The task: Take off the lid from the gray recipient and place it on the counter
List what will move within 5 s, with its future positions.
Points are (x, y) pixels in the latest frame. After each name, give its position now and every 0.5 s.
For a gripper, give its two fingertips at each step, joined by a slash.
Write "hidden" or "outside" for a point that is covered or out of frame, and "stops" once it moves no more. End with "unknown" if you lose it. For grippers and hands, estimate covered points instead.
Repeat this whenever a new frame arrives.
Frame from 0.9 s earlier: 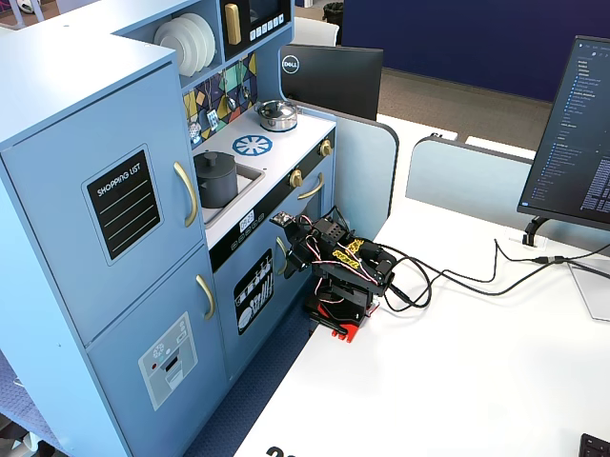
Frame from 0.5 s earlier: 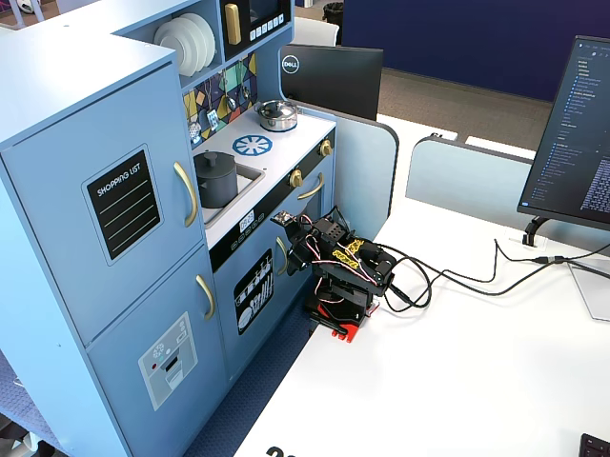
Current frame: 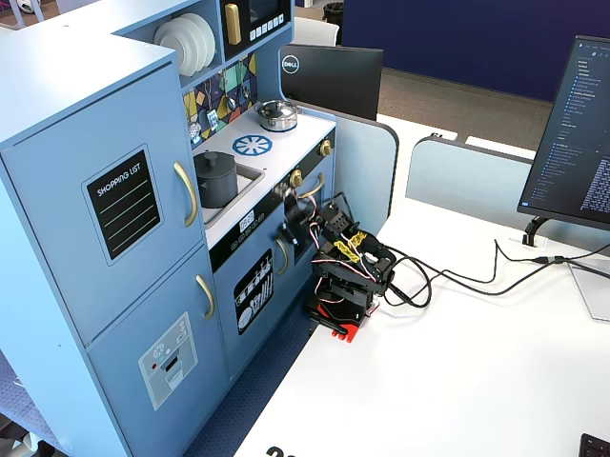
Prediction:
gray pot lid: (213, 164) (213, 164) (213, 164) (213, 164) (213, 164) (226, 139) (255, 135) (268, 145) (265, 154) stops
black robot gripper: (275, 237)/(280, 228) (234, 166)/(249, 154) (219, 167)/(235, 154) (210, 165)/(220, 155) (201, 163)/(205, 155) (218, 137)/(223, 130) (248, 131)/(254, 126) (260, 142)/(268, 136) (254, 154)/(265, 147) (253, 160)/(264, 153) (260, 181)/(267, 175)

